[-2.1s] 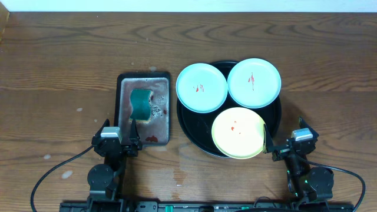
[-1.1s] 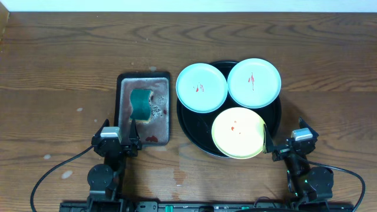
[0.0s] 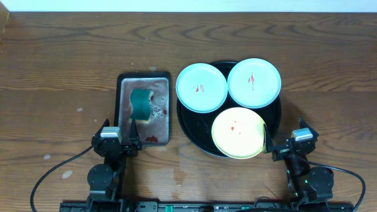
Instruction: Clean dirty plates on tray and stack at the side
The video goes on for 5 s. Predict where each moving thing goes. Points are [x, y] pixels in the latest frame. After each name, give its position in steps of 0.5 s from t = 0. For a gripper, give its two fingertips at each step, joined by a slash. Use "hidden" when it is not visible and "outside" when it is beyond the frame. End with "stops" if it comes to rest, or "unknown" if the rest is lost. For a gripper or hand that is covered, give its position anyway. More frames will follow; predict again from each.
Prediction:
robot's left gripper: [109, 120]/[134, 121] [109, 127]/[133, 126] [109, 122]/[133, 121] [116, 115]/[140, 115] [123, 140]/[151, 134] [122, 105]/[151, 100] [122, 91]/[150, 87] [128, 96]/[150, 93] [132, 102]/[148, 100] [134, 105]/[147, 103] [136, 106]/[145, 105]
robot's right gripper: [265, 125]/[297, 118] [266, 125]/[297, 118] [266, 128]/[297, 122] [262, 127]/[292, 122] [260, 121]/[289, 117] [259, 118]/[289, 112] stops

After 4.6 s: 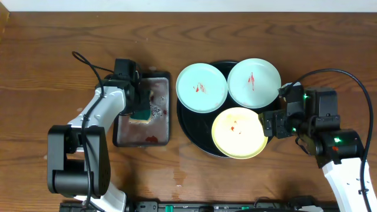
green and yellow sponge: [141, 105] [142, 106] [142, 107] [143, 108] [149, 110] [157, 113] [158, 110] [156, 102] [153, 96] [150, 91] [148, 89]
robot's left gripper: [134, 105]/[146, 103] [137, 106]/[144, 105] [142, 106]/[144, 106] [143, 107]/[144, 106] [146, 106]/[147, 105] [158, 109]/[160, 109] [168, 110]/[169, 110] [163, 105]/[164, 105] [154, 94]/[156, 94] [148, 89]/[149, 89] [146, 87]/[147, 87]

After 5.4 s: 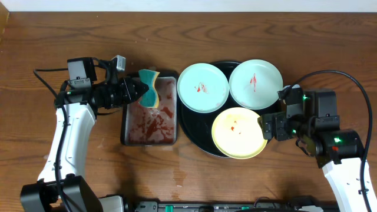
green and yellow sponge: [149, 89] [147, 90] [148, 102] [148, 106] [147, 106] [147, 107] [169, 102] [210, 106] [227, 116] [226, 124] [232, 123]
robot's left gripper: [146, 87]/[147, 87] [144, 88]/[145, 87] [146, 100]/[148, 100] [146, 103]/[147, 103] [146, 104]/[147, 104] [146, 105]/[147, 105] [163, 96]/[164, 96] [213, 100]/[215, 100] [241, 121]/[242, 121] [227, 126]/[229, 126] [231, 118]/[233, 118]
robot's right gripper: [259, 120]/[289, 114] [265, 120]/[277, 119] [261, 127]/[274, 126] [260, 129]/[273, 128] [261, 125]/[270, 125] [262, 132]/[266, 132] [262, 130]/[262, 130] stops

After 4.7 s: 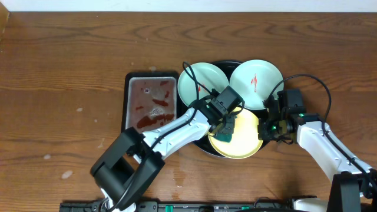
green and yellow sponge: [225, 127] [237, 121] [227, 124] [217, 123] [189, 113] [156, 103] [145, 102] [146, 105] stops
yellow plate: [236, 133] [236, 133] [235, 133] [235, 133] [235, 131] [235, 128] [249, 109] [251, 97] [251, 93] [258, 91] [274, 90]
robot's left gripper: [224, 125]/[226, 126] [238, 119]/[240, 119] [235, 132]/[236, 133] [214, 123]/[216, 123] [190, 109]/[191, 109] [154, 97]/[156, 97] [140, 96]/[142, 96] [145, 101]/[146, 101] stops
robot's right gripper: [261, 131]/[261, 131] [261, 131]/[261, 131] [261, 132]/[261, 132] [260, 132]/[260, 132] [258, 129]/[258, 129] [262, 121]/[262, 121] [278, 100]/[278, 100] [267, 87]/[267, 87] [265, 81]/[265, 81] [266, 80]/[266, 80] [302, 90]/[302, 90]

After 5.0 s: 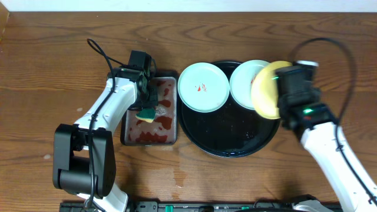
green and yellow sponge: [147, 108] [147, 108] [147, 108] [147, 108] [147, 108] [147, 108] [147, 108] [148, 104] [149, 106] [148, 101] [146, 88]
yellow plate: [274, 90] [297, 97] [315, 103] [313, 105] [312, 105] [312, 105] [313, 104] stops
mint plate with long red streak: [257, 85] [257, 85] [257, 85] [257, 85] [256, 85] [256, 86] [257, 102] [248, 115] [243, 120] stops
robot's left gripper: [145, 103]/[147, 103] [145, 104]/[147, 103] [145, 104]/[147, 104] [145, 104]/[147, 104] [145, 104]/[147, 104] [145, 104]/[147, 104] [145, 104]/[147, 104] [145, 95]/[146, 95] [149, 107]/[150, 106] [147, 100]/[149, 100] [143, 85]/[144, 85]
robot's right gripper: [302, 90]/[302, 90] [343, 114]/[343, 114] [335, 114]/[339, 119] [297, 88]/[306, 93] [278, 87]/[287, 89] [280, 89]/[280, 89] [284, 104]/[284, 104] [273, 117]/[273, 117] [269, 118]/[269, 118] stops

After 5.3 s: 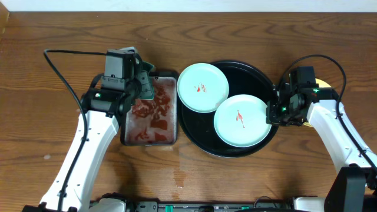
green and yellow sponge: [144, 79] [143, 71] [138, 68] [139, 70] [146, 77] [154, 96] [187, 104] [228, 115] [242, 127] [244, 126] [242, 130]
mint plate with long red streak: [242, 121] [242, 121] [242, 121] [242, 121] [242, 122] [241, 126] [241, 130] stops
robot's left gripper: [141, 78]/[143, 78] [140, 69]/[142, 68] [130, 66]/[131, 65] [132, 66]/[133, 66] [140, 71]/[141, 70] [151, 99]/[152, 99] [188, 93]/[190, 93] [239, 114]/[241, 114] [229, 129]/[230, 130] [241, 123]/[242, 123] [247, 129]/[248, 130]
robot's right gripper: [269, 119]/[269, 119] [269, 119]/[269, 119] [269, 119]/[269, 119] [269, 119]/[269, 119] [269, 119]/[269, 119] [268, 126]/[268, 126] [267, 131]/[267, 131] stops

